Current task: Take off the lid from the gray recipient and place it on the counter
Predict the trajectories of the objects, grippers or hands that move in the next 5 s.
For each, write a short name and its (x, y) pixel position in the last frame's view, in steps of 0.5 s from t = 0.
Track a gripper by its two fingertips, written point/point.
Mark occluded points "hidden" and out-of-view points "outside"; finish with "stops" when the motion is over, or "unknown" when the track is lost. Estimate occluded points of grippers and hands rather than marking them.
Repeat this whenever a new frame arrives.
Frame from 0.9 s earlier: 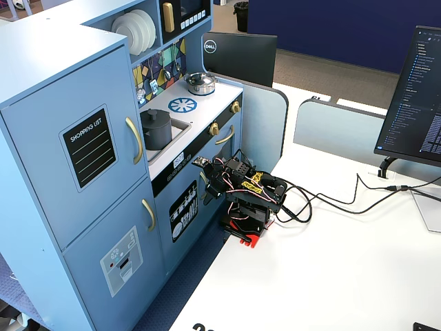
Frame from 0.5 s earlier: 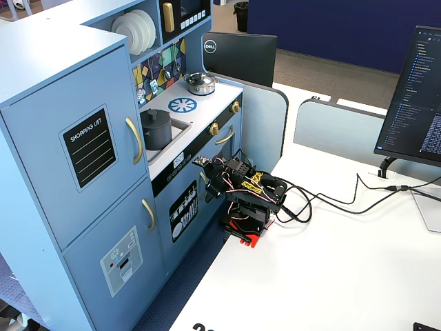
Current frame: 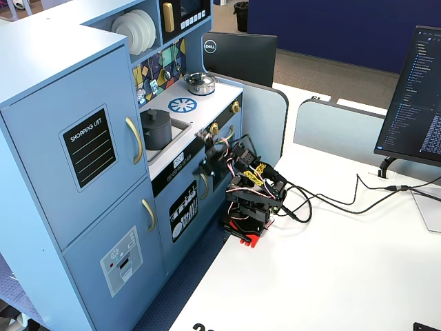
gray pot lid: (154, 118) (154, 118) (154, 118) (154, 118) (154, 118) (160, 106) (166, 93) (177, 101) (189, 108) (196, 114) (196, 114)
black robot gripper: (192, 174)/(194, 172) (174, 133)/(179, 128) (161, 124)/(171, 117) (151, 121)/(163, 114) (144, 121)/(156, 112) (152, 105)/(161, 99) (160, 90)/(165, 85) (171, 98)/(176, 94) (182, 106)/(187, 102) (188, 111)/(194, 107) (185, 108)/(200, 103)

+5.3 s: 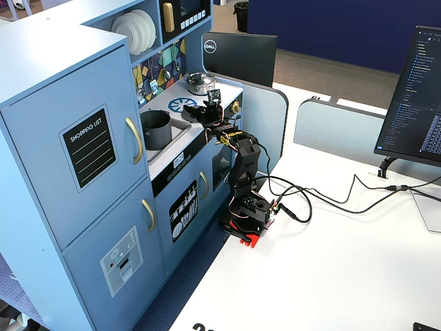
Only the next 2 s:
black robot gripper: (183, 105)/(203, 101) (186, 119)/(192, 116) (187, 185)/(189, 183) (203, 203)/(205, 201) (207, 203)/(208, 201)

